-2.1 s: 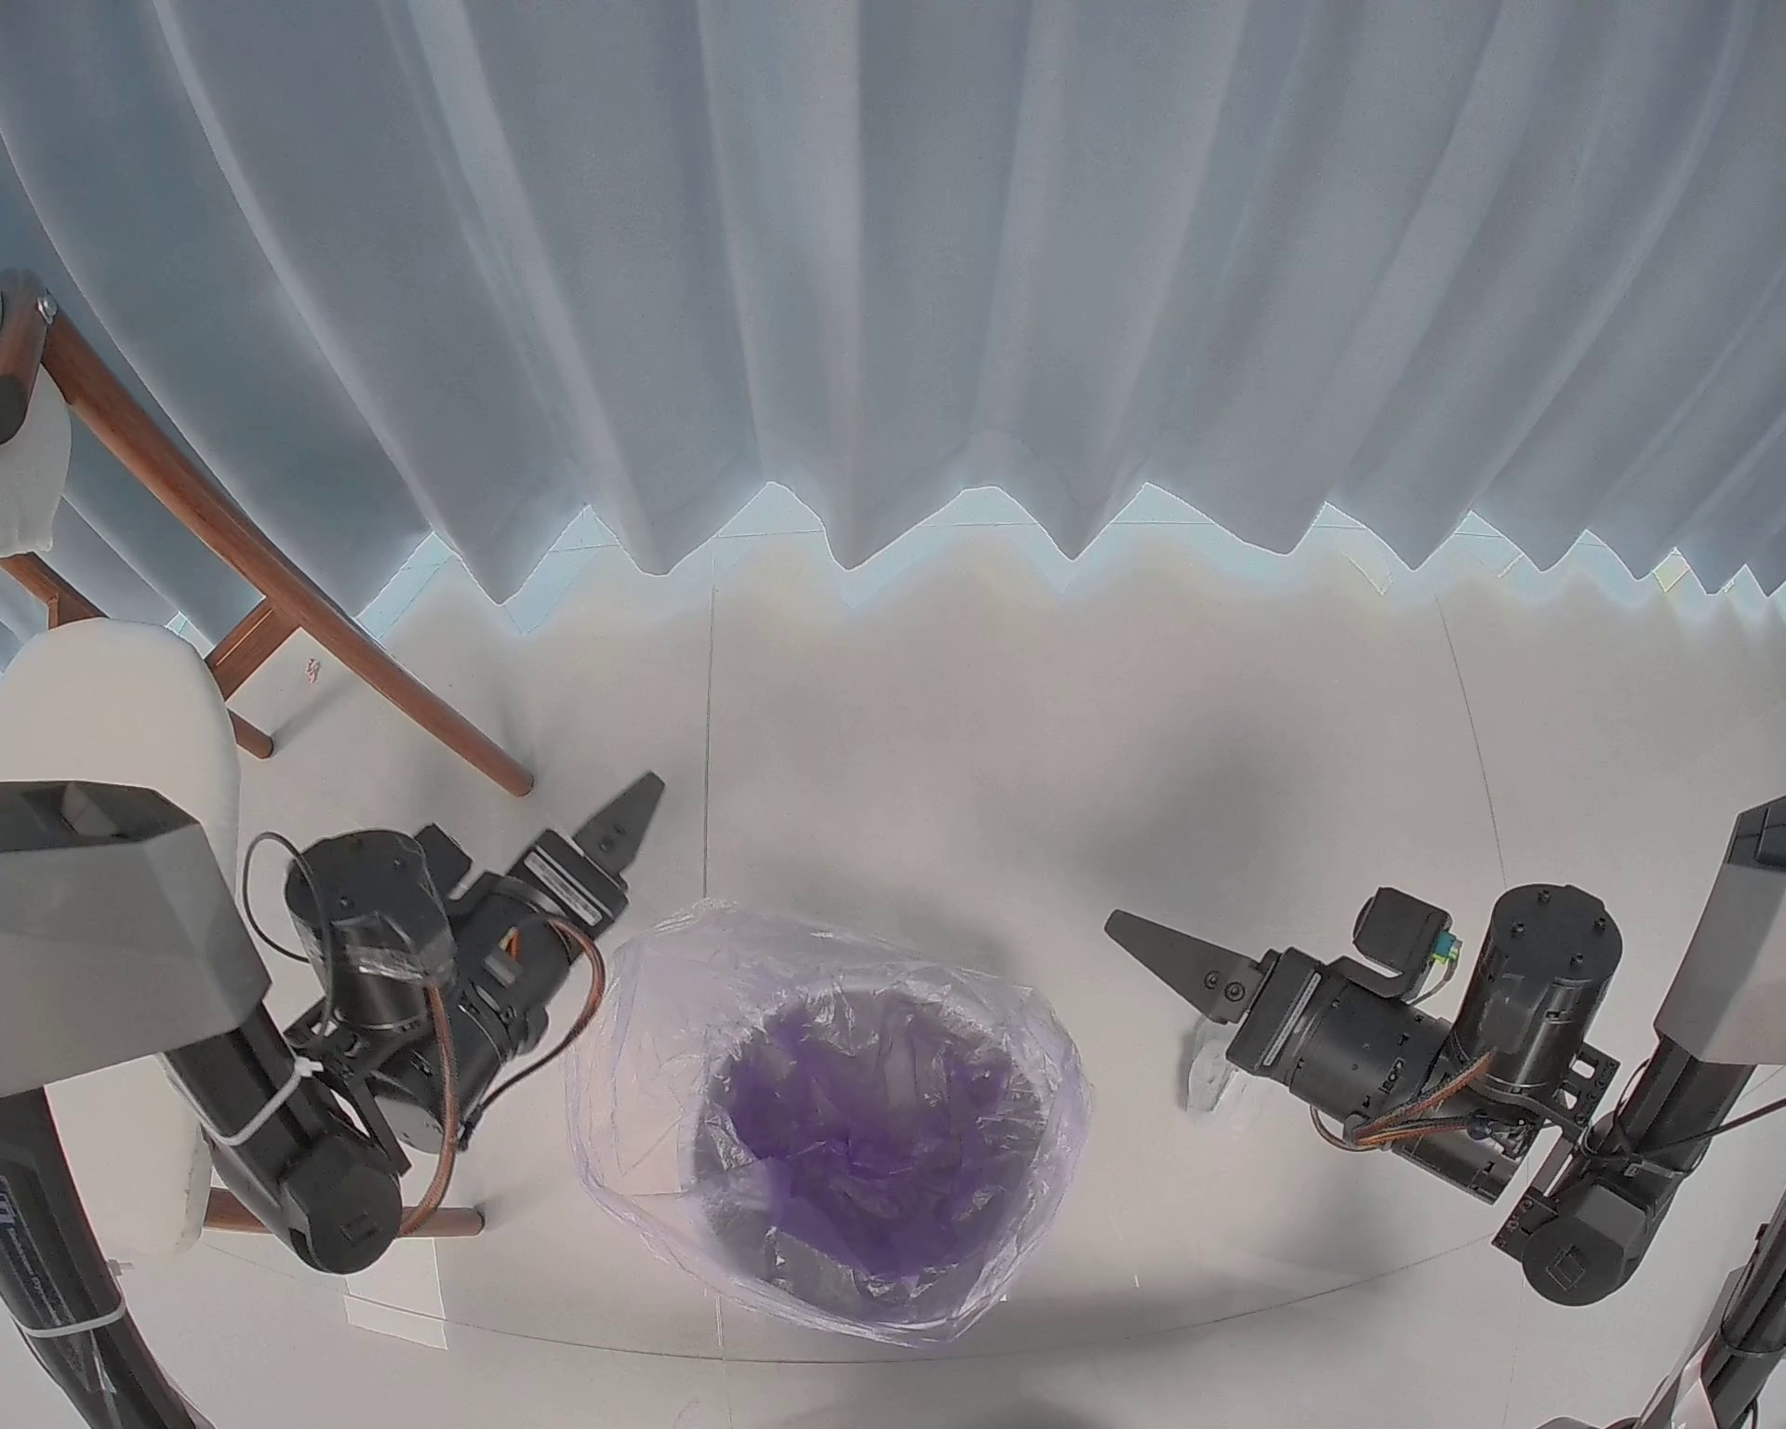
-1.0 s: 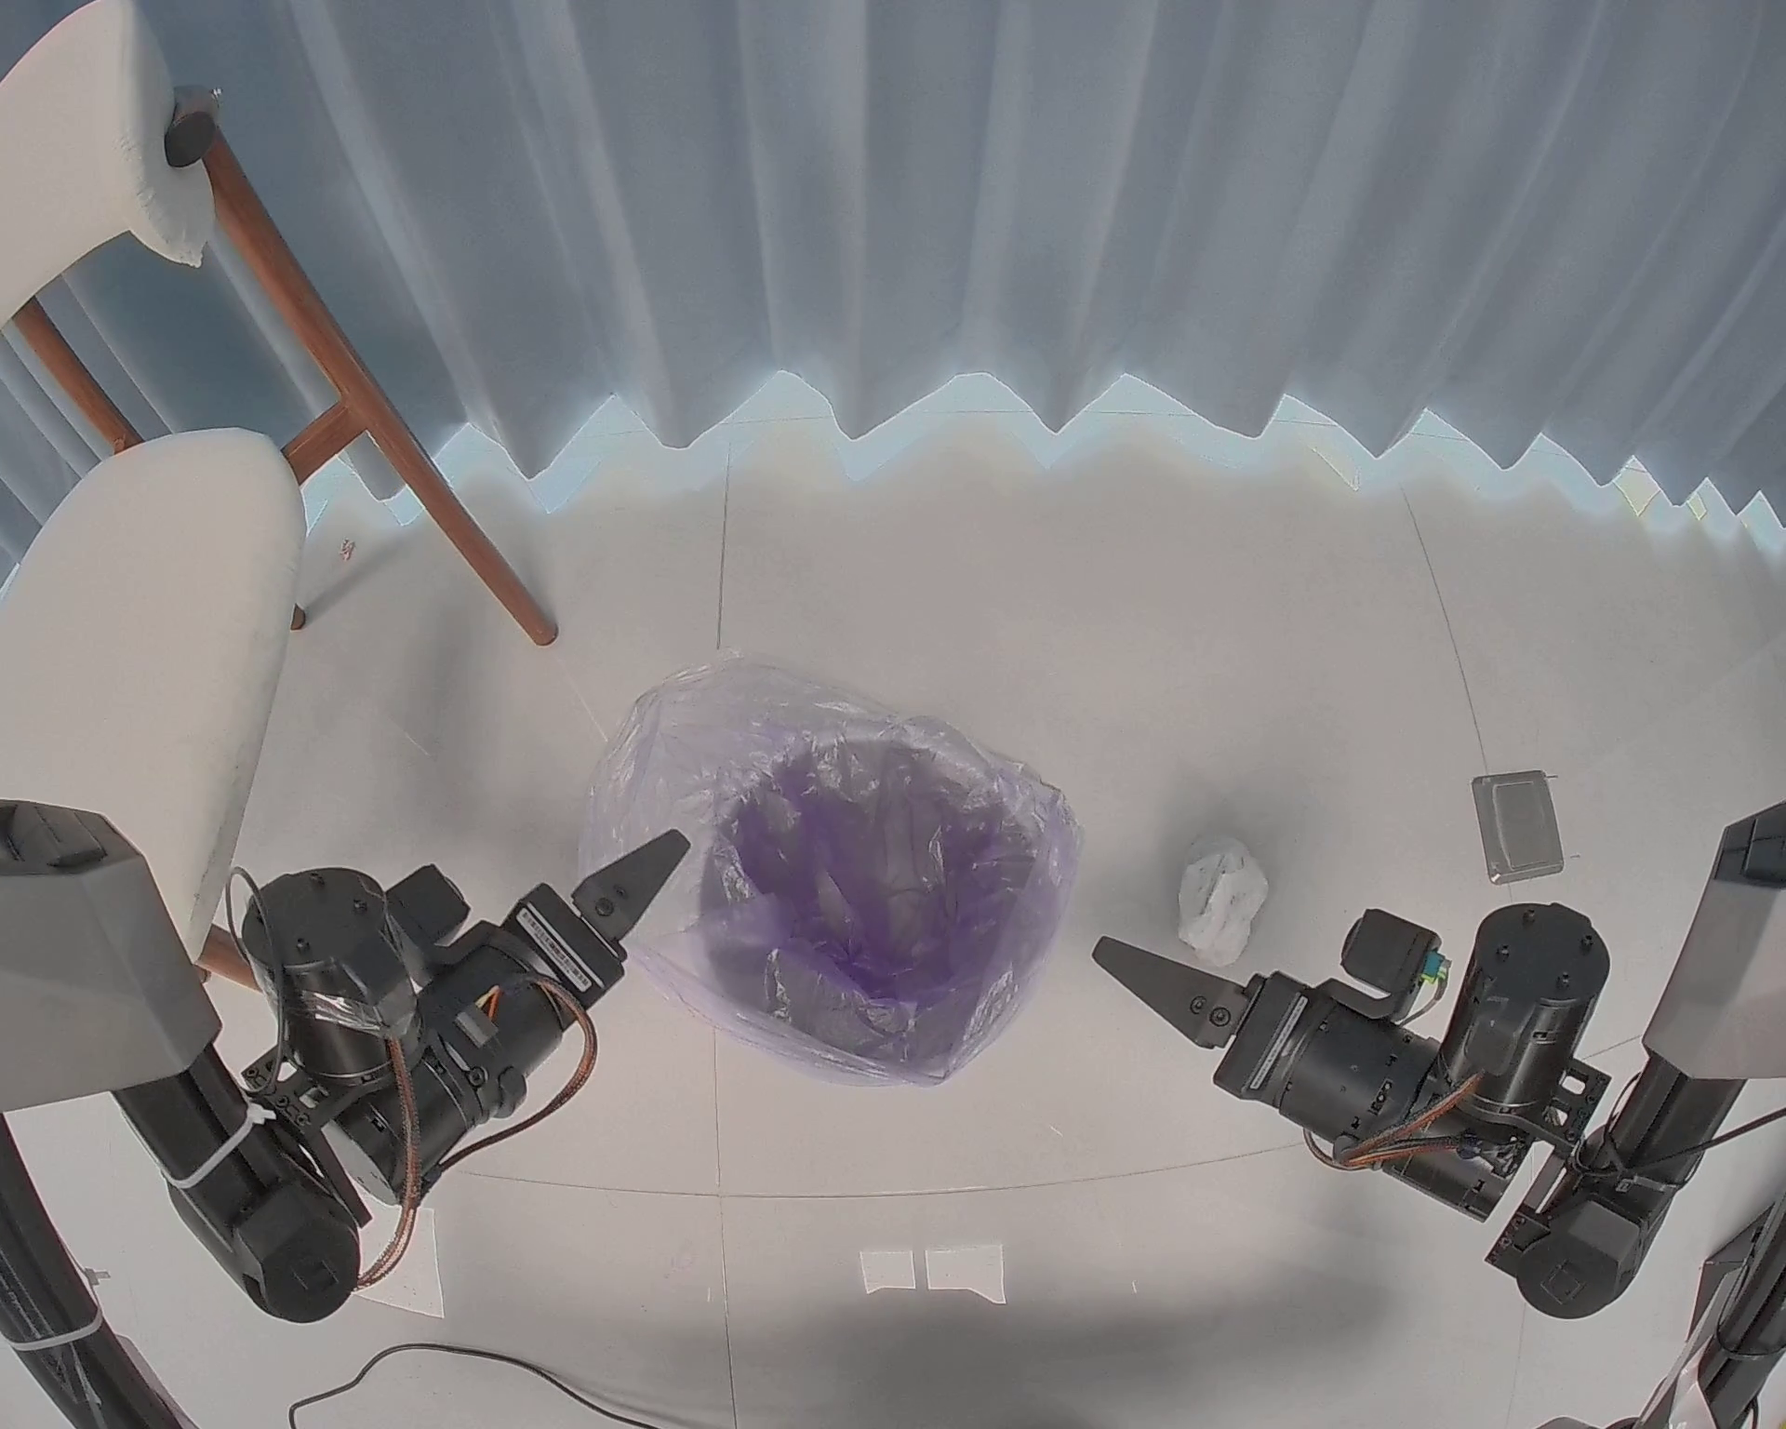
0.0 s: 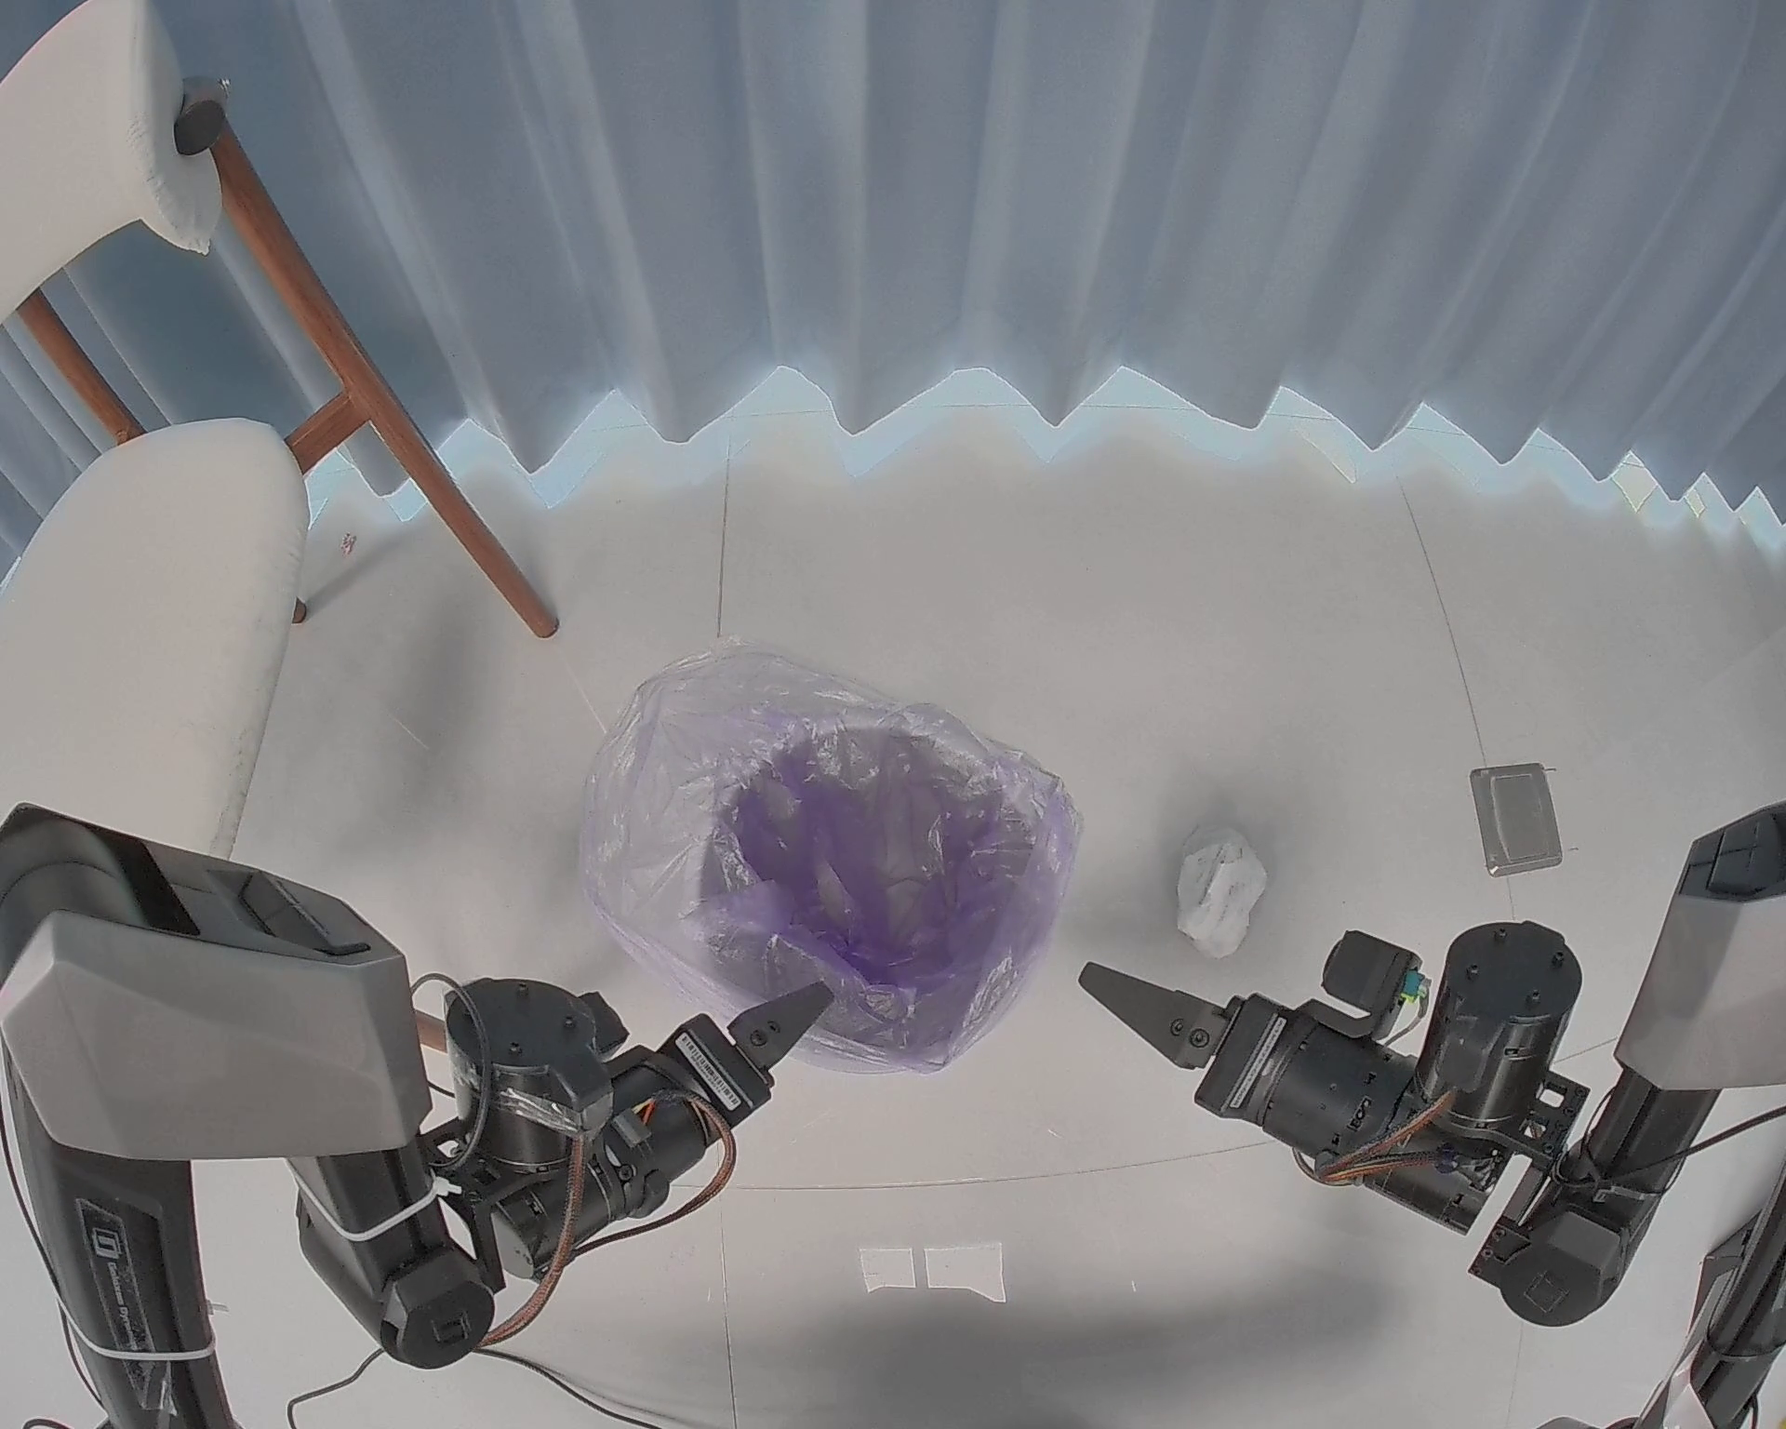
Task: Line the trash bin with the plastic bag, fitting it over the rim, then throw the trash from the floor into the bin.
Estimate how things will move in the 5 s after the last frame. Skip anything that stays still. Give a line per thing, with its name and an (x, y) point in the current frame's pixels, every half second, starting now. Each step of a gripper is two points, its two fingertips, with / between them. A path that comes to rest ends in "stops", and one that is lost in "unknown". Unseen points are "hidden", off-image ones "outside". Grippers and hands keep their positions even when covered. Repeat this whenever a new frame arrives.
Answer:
purple plastic bag: (834, 857) (834, 873) (834, 889) (835, 897) (836, 898) (837, 899) (837, 899) (837, 899) (843, 899) stops
robot's left gripper: (740, 1072)/(824, 995) (780, 1038)/(784, 1035) (757, 1086)/(761, 1083) (748, 1152)/(753, 1150) (760, 1148)/(765, 1146) (775, 1141)/(781, 1139) (754, 1117)/(759, 1114) (758, 1135)/(763, 1133) stops
robot's right gripper: (1094, 981)/(1179, 1010) (1090, 990)/(1176, 1018) (1093, 987)/(1179, 1016) (1088, 1004)/(1175, 1032) (1026, 1036)/(1125, 1063) (965, 989)/(1088, 1020) (970, 927)/(1100, 952) (982, 905)/(1114, 919) (1055, 931)/(1065, 932) (1081, 983)/(1088, 983) (1061, 1044)/(1068, 1044)

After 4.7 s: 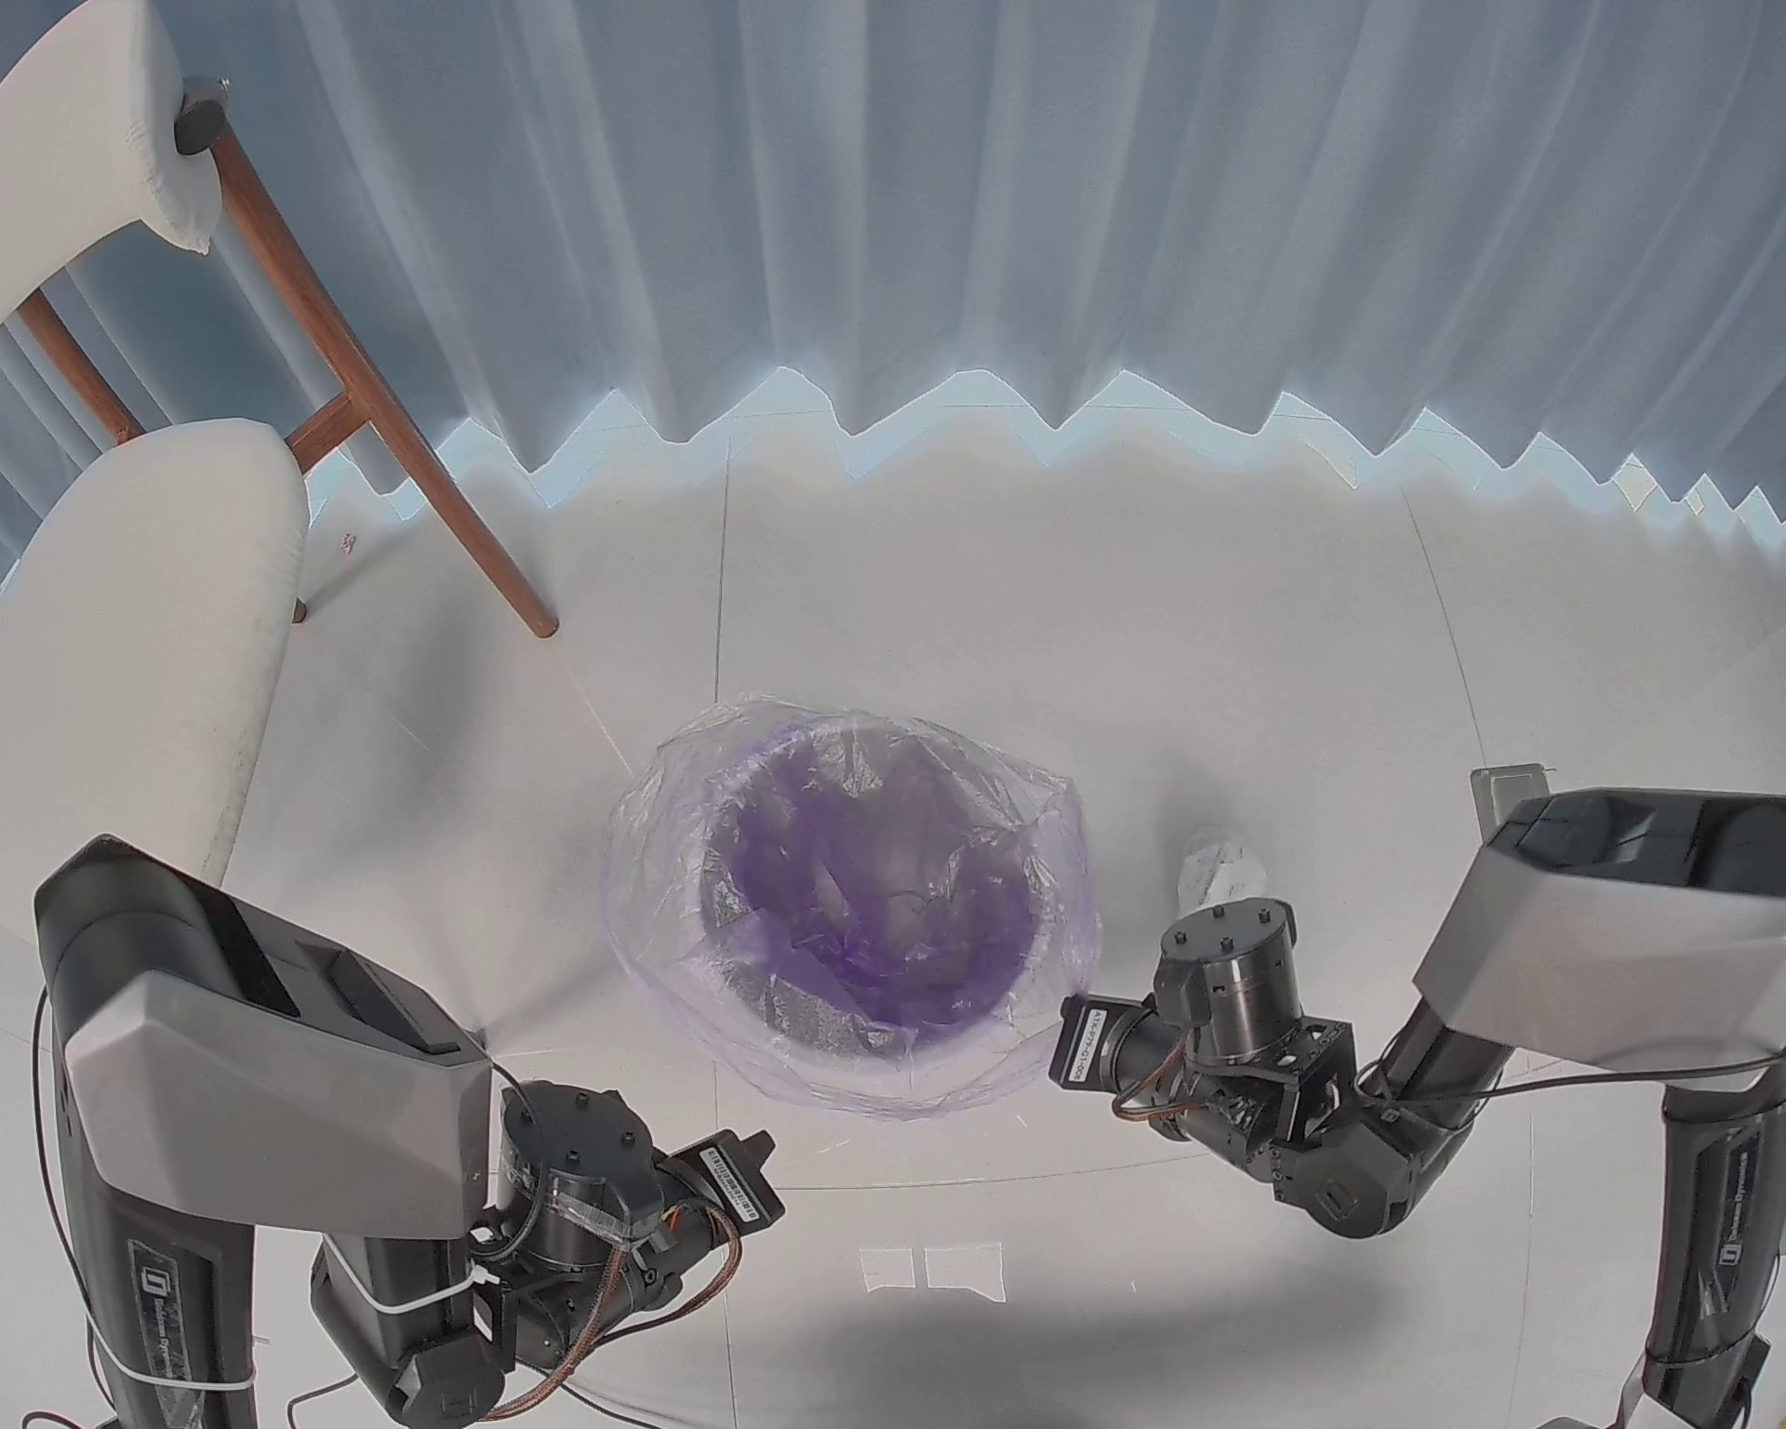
robot's left gripper: (760, 1144)/(766, 1141) (759, 1147)/(764, 1145) (758, 1150)/(763, 1147) (732, 1118)/(737, 1115) (691, 1055)/(696, 1052) (644, 1068)/(709, 1017) (591, 1034)/(669, 956) (580, 1018)/(653, 938) (625, 1002)/(628, 998) (630, 1019)/(633, 1016) (633, 1037)/(637, 1034)
robot's right gripper: (1074, 1011)/(1081, 1012) (1048, 1044)/(1054, 1045) (993, 1035)/(1089, 1049) (1005, 1086)/(1111, 1104) (1101, 944)/(1186, 982) (1160, 889)/(1229, 938) (1170, 887)/(1237, 937) (1169, 890)/(1236, 939) (1171, 897)/(1238, 946) stops

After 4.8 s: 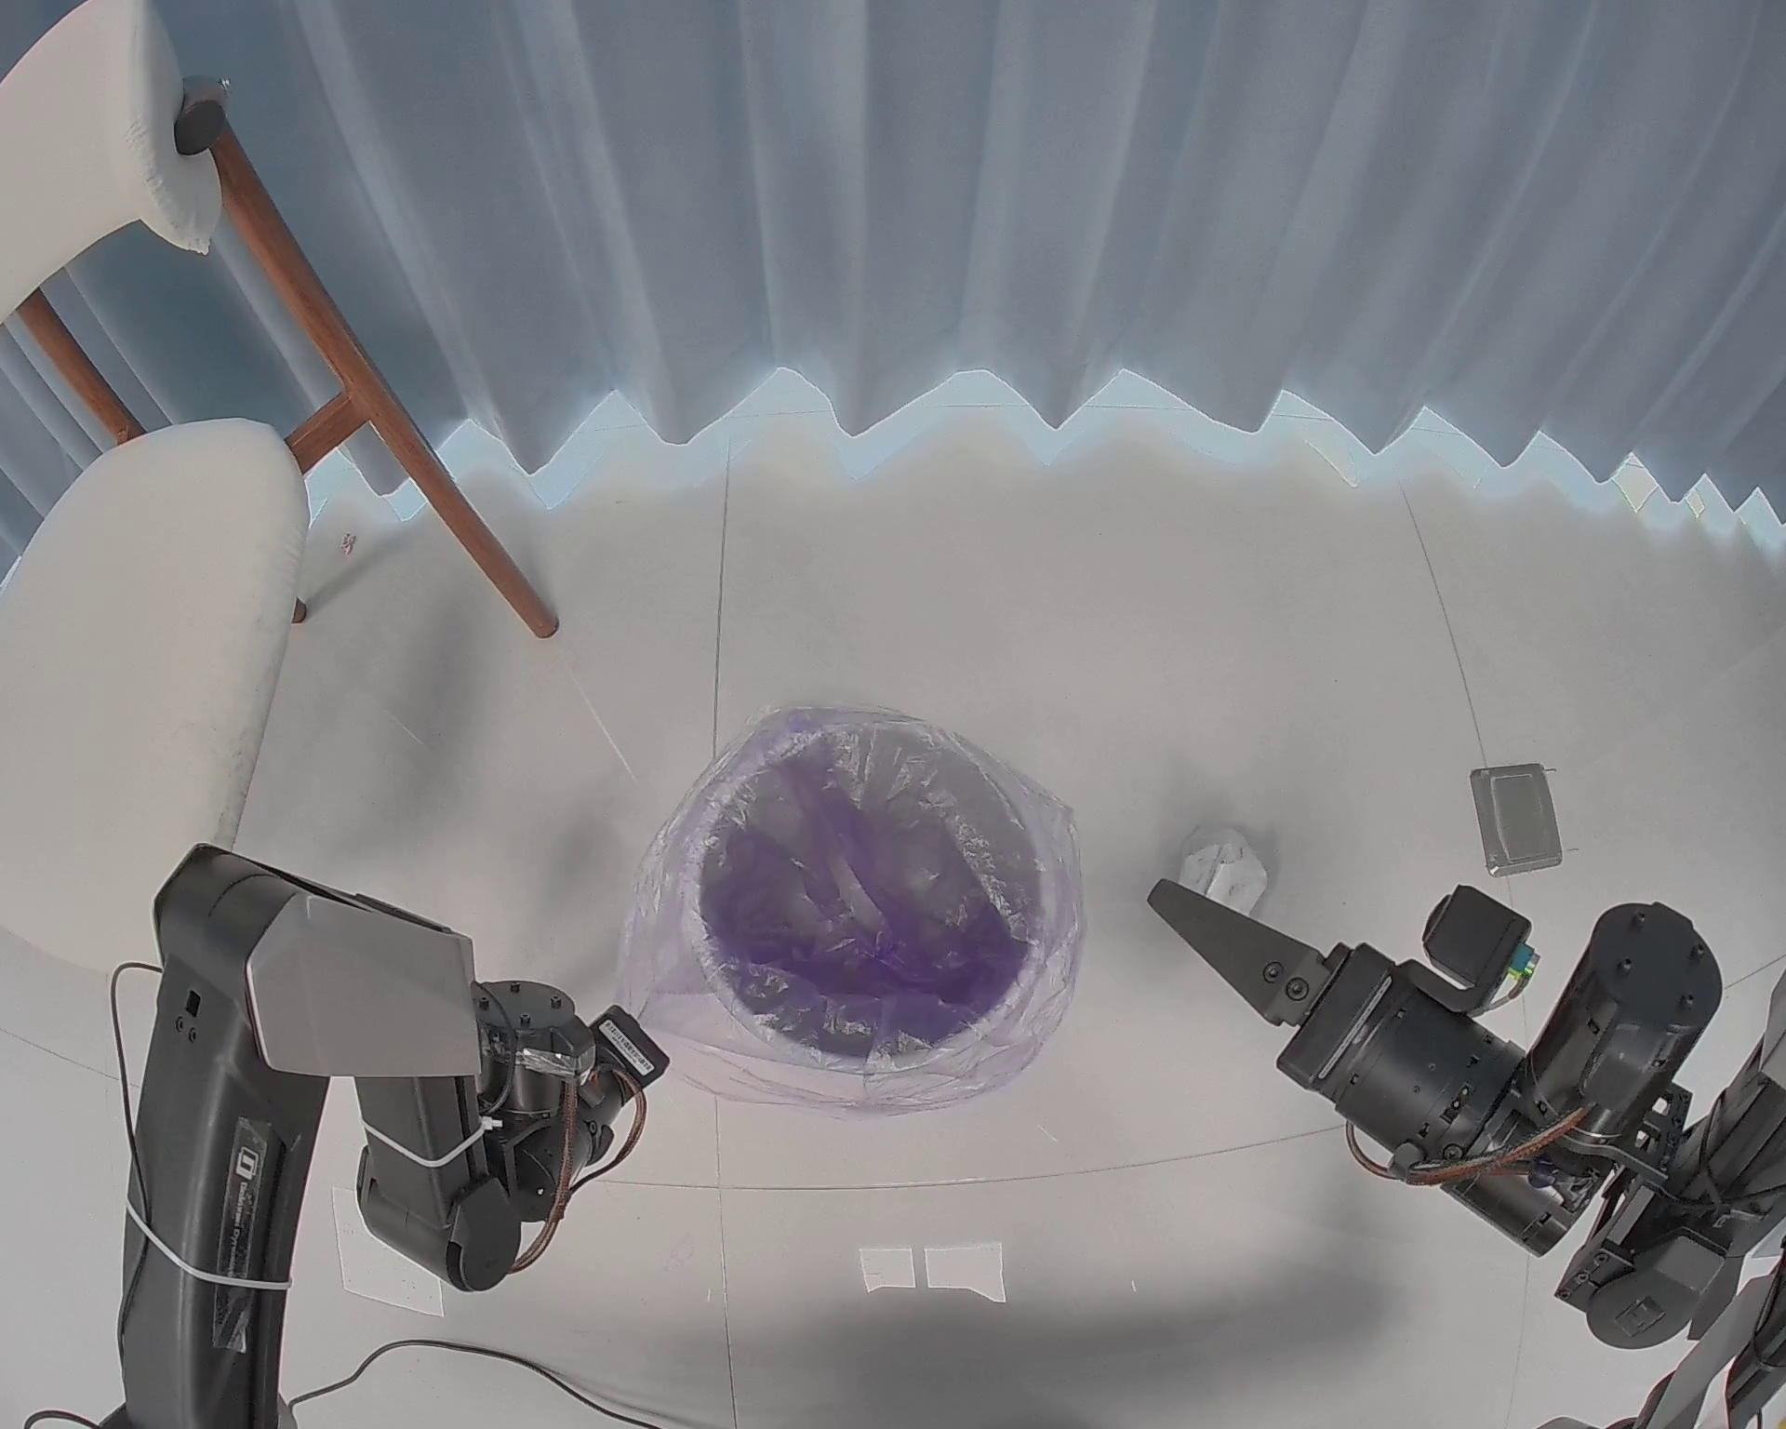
round trash bin: (871, 890) (871, 890) (871, 890) (871, 890) (871, 890) (868, 925) (865, 990) (864, 1022) (860, 1052) (911, 1081) (947, 1127)
purple plastic bag: (854, 913) (854, 913) (854, 913) (854, 913) (854, 913) (853, 945) (850, 1005) (847, 1033) (844, 1063) (882, 1094) (911, 1136)
crumpled white trash: (1219, 890) (1219, 890) (1219, 890) (1219, 890) (1219, 890) (1219, 890) hidden (1225, 966) (1225, 966) hidden (1225, 966)
robot's left gripper: (627, 1025)/(631, 1022) (632, 1046)/(639, 1041) (565, 1037)/(639, 957) (526, 824)/(564, 716) (465, 715)/(463, 595) (416, 718)/(404, 608) (454, 698)/(427, 592) (508, 748)/(504, 670) (518, 769)/(516, 696) (467, 752)/(477, 669) (532, 959)/(588, 981)
robot's right gripper: (1165, 903)/(1234, 951) (1161, 910)/(1231, 957) (1158, 913)/(1228, 960) (1152, 909)/(1211, 974) (1058, 1001)/(1159, 1065) (987, 1021)/(1109, 1066) (953, 1039)/(1082, 1070) (949, 1048)/(1060, 1070) (1020, 1062)/(1038, 1064) (1075, 1034)/(1091, 1033) (1102, 1077)/(1117, 1074)

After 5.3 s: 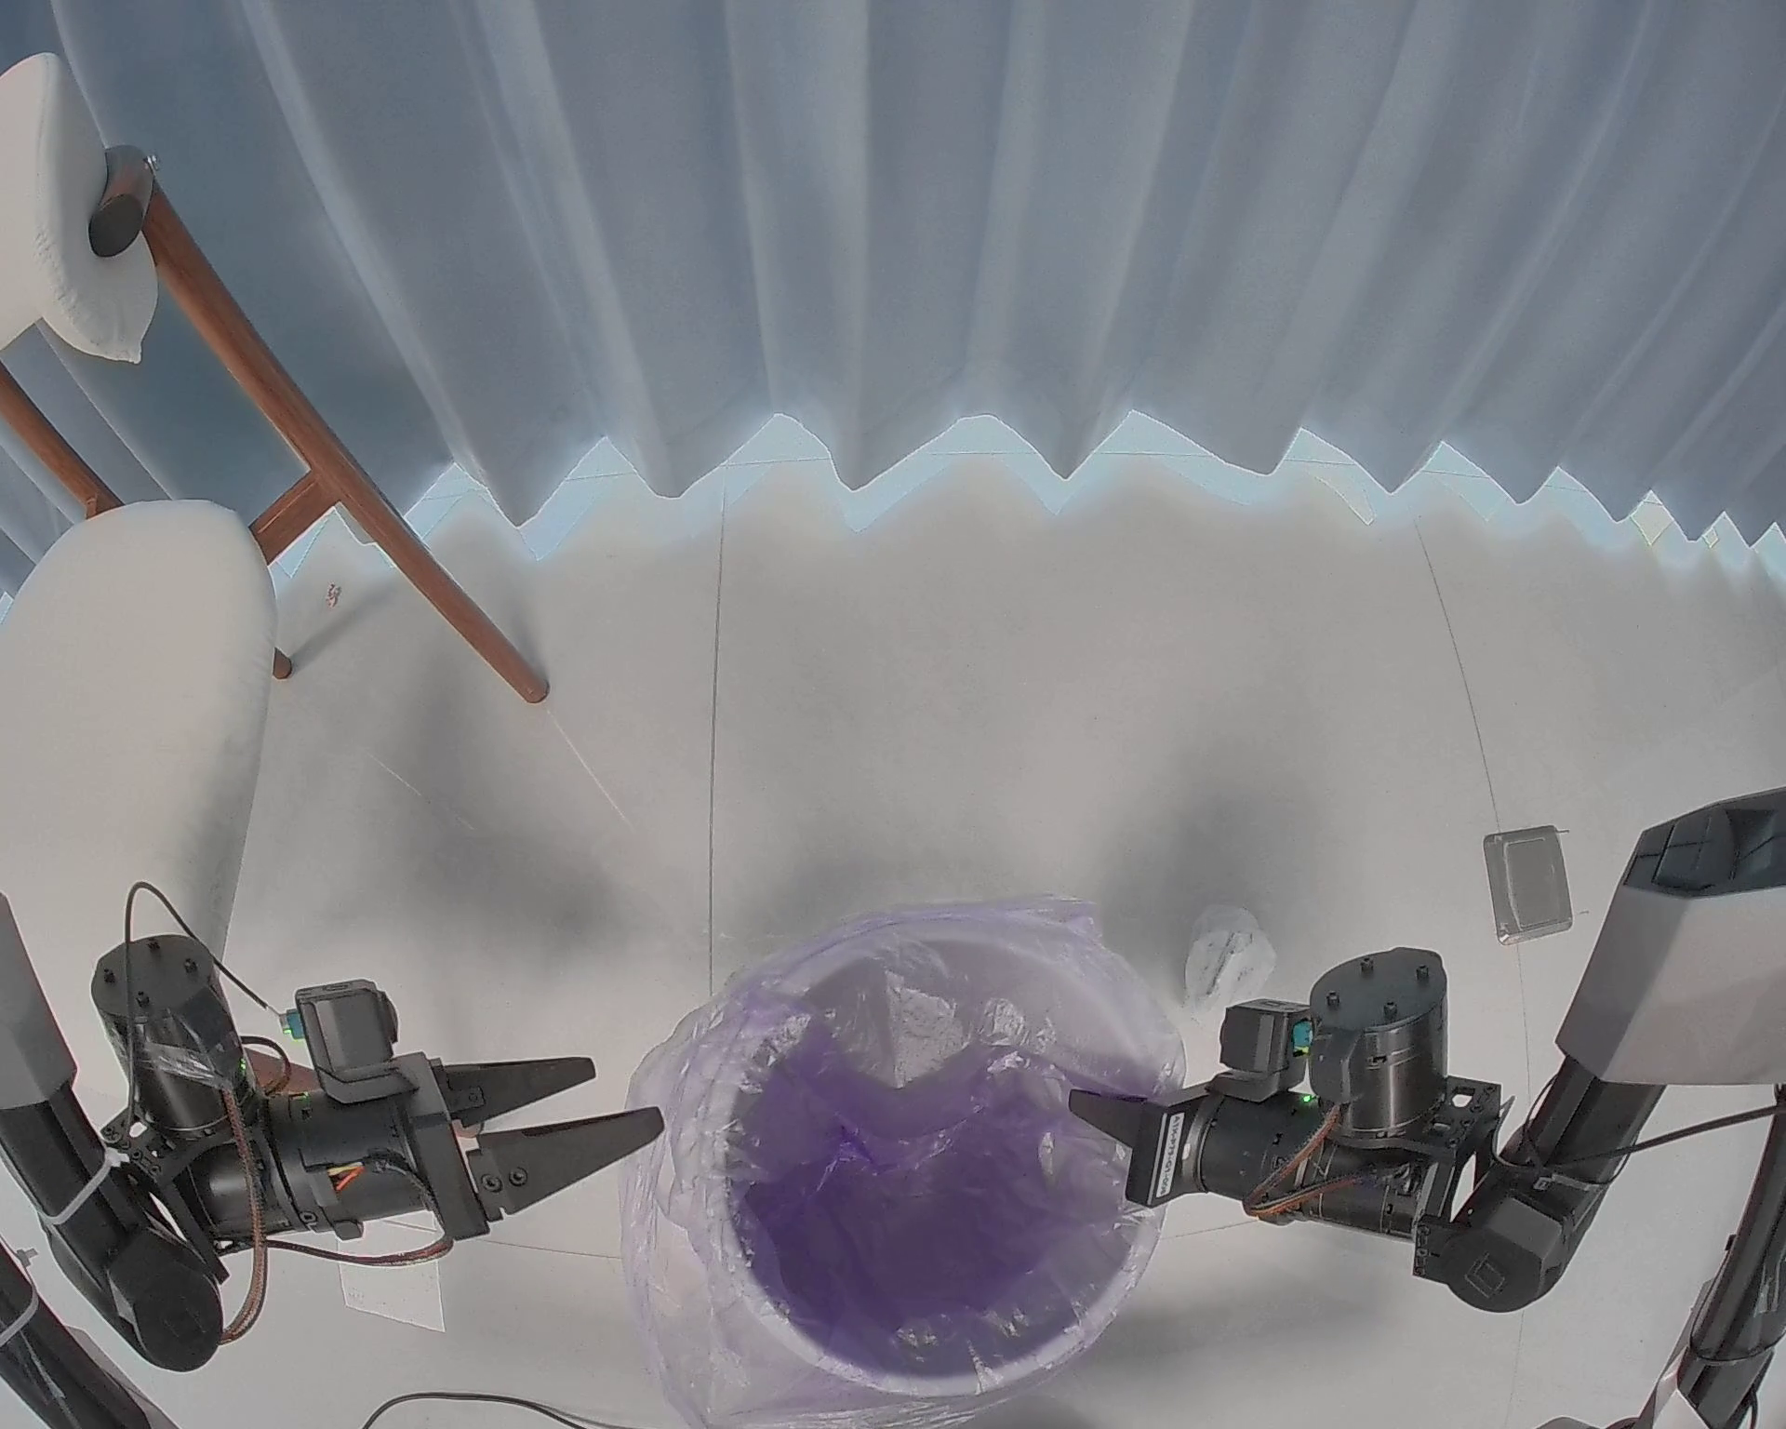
round trash bin: (935, 1164) (904, 1203) (904, 1203) (907, 1211) (896, 1181) (893, 1053) (882, 932) (838, 957) (805, 978) stops
purple plastic bag: (901, 1172) (879, 1203) (879, 1203) (882, 1203) (871, 1178) (872, 1065) (865, 952) (836, 972) (813, 990) stops
robot's left gripper: (588, 1067)/(651, 1122) (600, 1083)/(672, 1131) (631, 1111)/(634, 1113) (600, 1085)/(603, 1086) (589, 1085)/(593, 1085) (518, 1034)/(584, 1041) (408, 839)/(419, 823) (423, 837)/(406, 859) (462, 881)/(483, 934) (468, 891)/(490, 947) (472, 862)/(486, 905)
robot's right gripper: (1080, 1102)/(1095, 1099) (1052, 1140)/(1067, 1135) (1052, 1141)/(1068, 1136) (1058, 1122)/(1072, 1116) (1051, 1076)/(1066, 1072) (1056, 978)/(1071, 978) (1041, 890)/(1056, 894) (973, 916)/(990, 919) (942, 926)/(1012, 938) (943, 920)/(1064, 939) (1073, 880)/(1184, 916)

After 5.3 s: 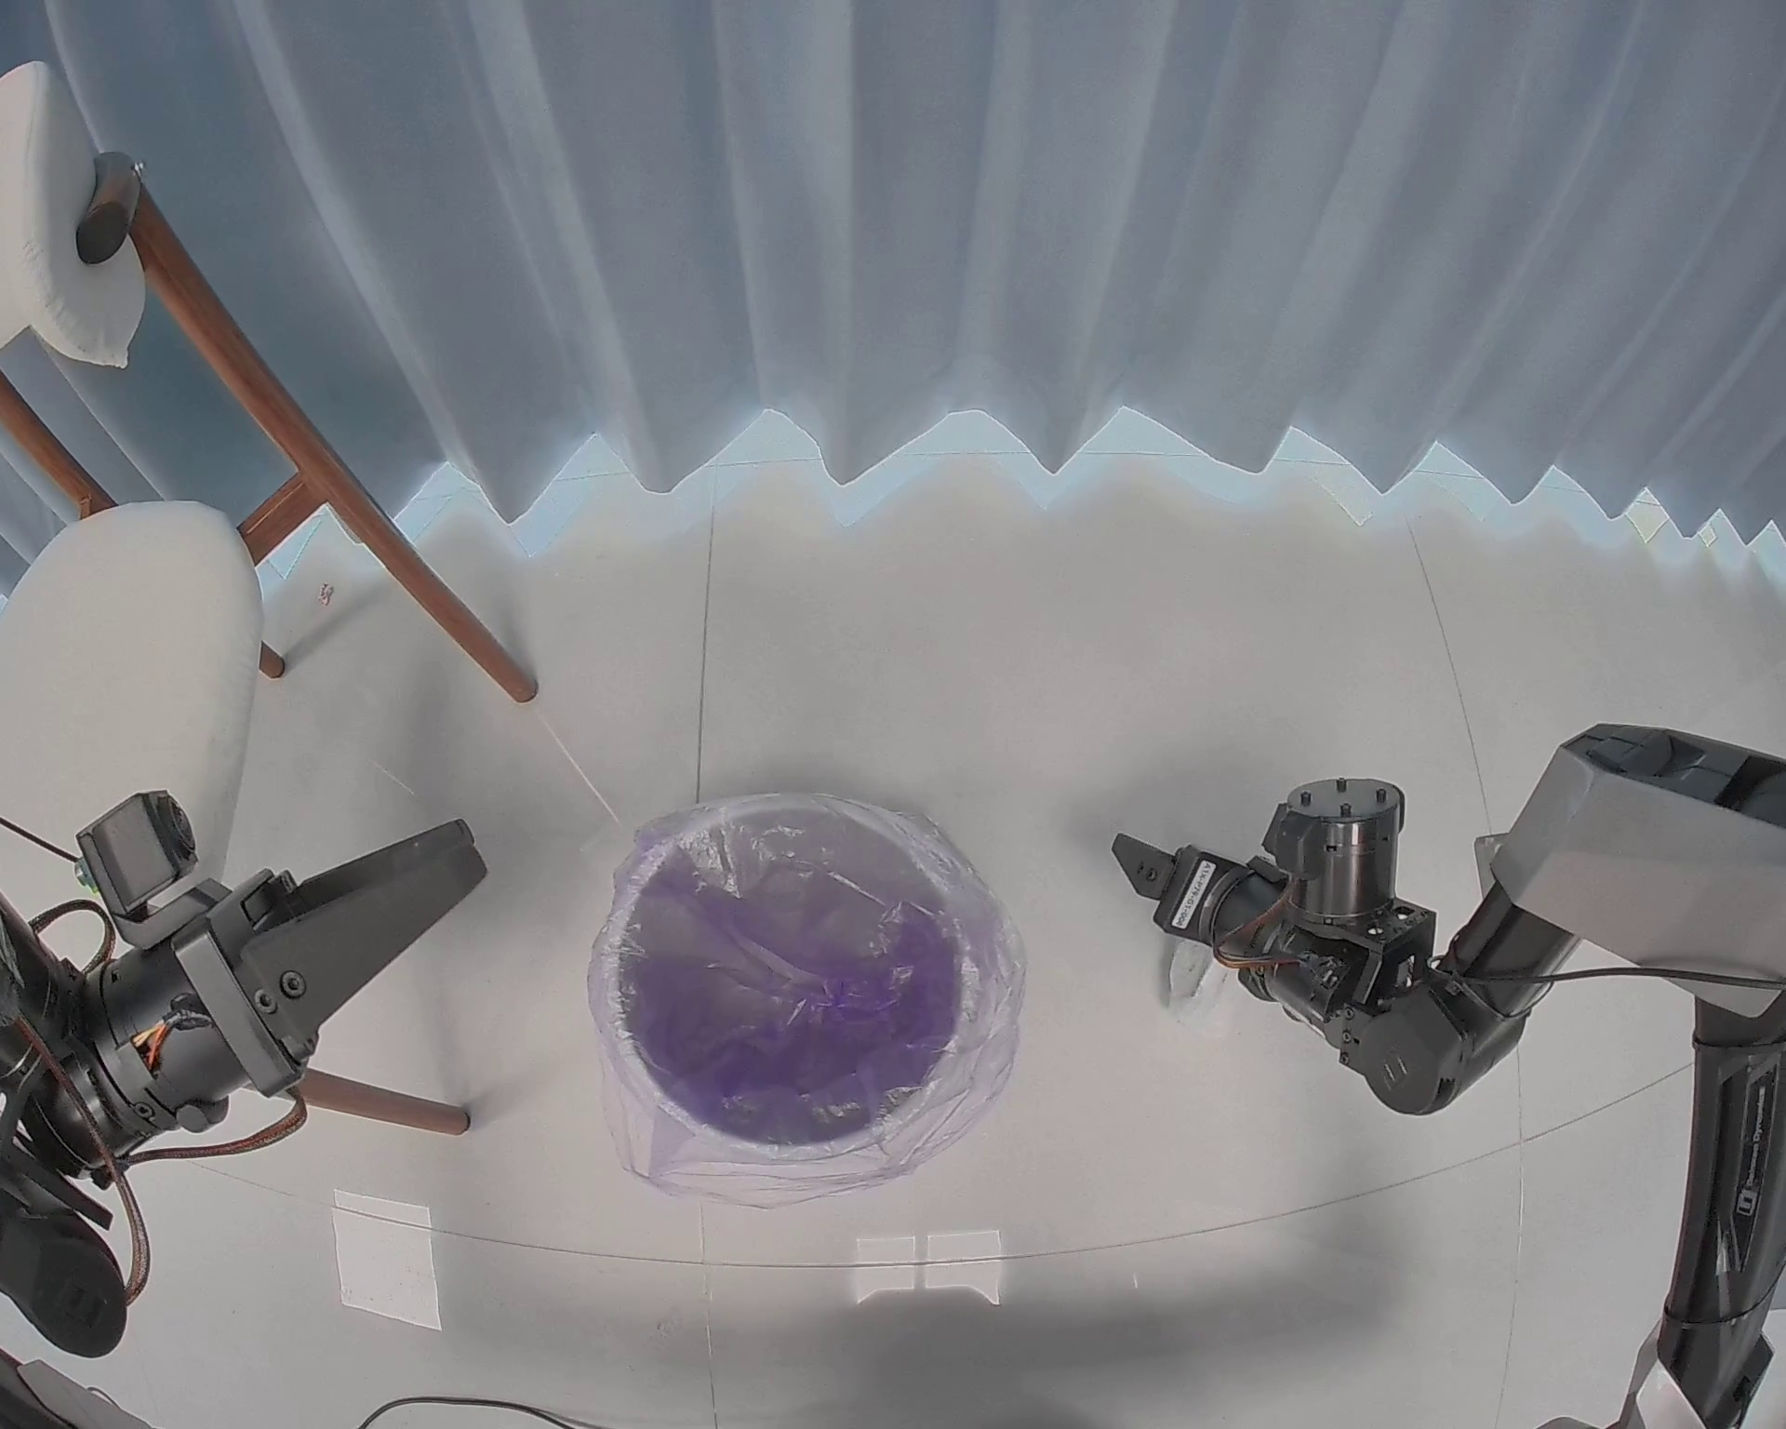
round trash bin: (792, 982) (667, 985) (553, 988) (544, 1002) (553, 1029) (563, 1056) (572, 1083) (572, 1041) (572, 1027) stops
purple plastic bag: (804, 996) (681, 996) (567, 996) (558, 1010) (568, 1036) (579, 1062) (589, 1088) (589, 1049) (589, 1035) stops
crumpled white trash: (1208, 968) (1111, 977) (1019, 985) (1013, 996) (1020, 1014) (1028, 1032) (1035, 1049) (1035, 1024) stops
robot's left gripper: (460, 829)/(465, 866) (448, 815)/(449, 853) (446, 816)/(448, 853) (445, 763)/(459, 774) (450, 776)/(465, 790) (437, 745)/(444, 750) (452, 754)/(448, 755) (447, 754)/(432, 754) (449, 766)/(436, 768) stops
robot's right gripper: (1125, 849)/(1231, 884) (1110, 861)/(1218, 884) (1083, 897)/(1188, 912) (1018, 955)/(1125, 969) (987, 968)/(1095, 980) (977, 985)/(1086, 997) (980, 997)/(1089, 1011) (981, 997)/(1090, 1012) (976, 961)/(1084, 981) (1021, 981)/(1040, 985) (1035, 983)/(1041, 984)

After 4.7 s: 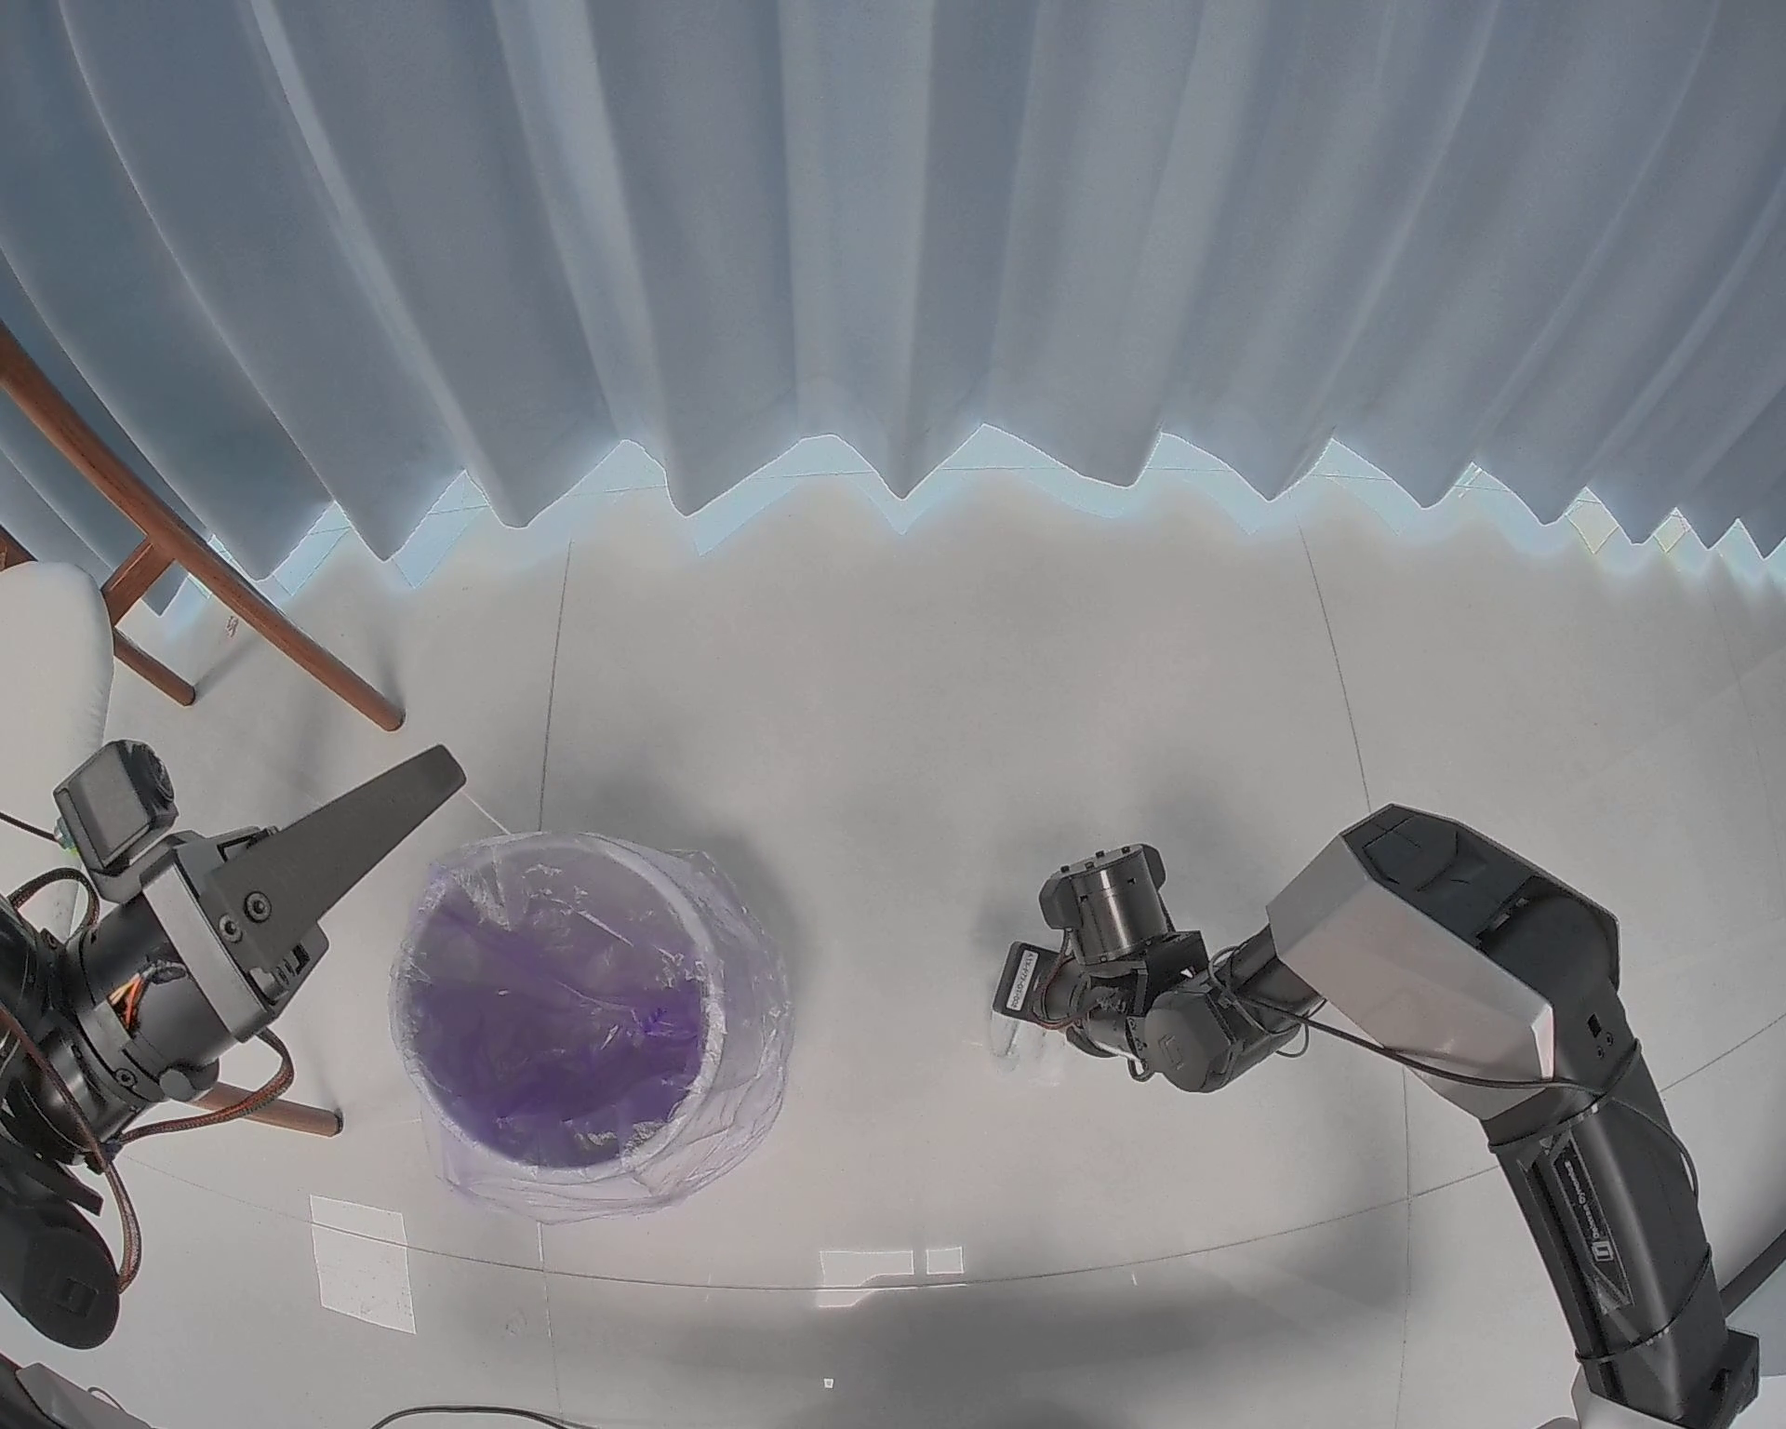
round trash bin: (572, 1016) (572, 1016) (572, 1005) (574, 950) (575, 911) (575, 905) (573, 920) (572, 938) (572, 953) (572, 966) (586, 967)
purple plastic bag: (589, 1024) (589, 1024) (589, 1015) (590, 959) (592, 919) (592, 914) (590, 928) (589, 946) (589, 962) (589, 974) (603, 976)
crumpled white trash: (1035, 1010) (1037, 1017) (1036, 1020) (1035, 982) (1035, 952) (1035, 947) (1035, 957) (1036, 971) (1037, 982) (1039, 970) (1033, 846)
robot's right gripper: (1028, 984)/(1034, 986) (1045, 981)/(1051, 983) (961, 968)/(1072, 999) (945, 978)/(1054, 1007) (995, 978)/(1013, 983) (980, 958)/(1076, 987) (971, 915)/(1081, 948) (964, 922)/(1073, 953) (1017, 958)/(1039, 964) (1047, 966)/(1055, 969) (1069, 827)/(1078, 834)

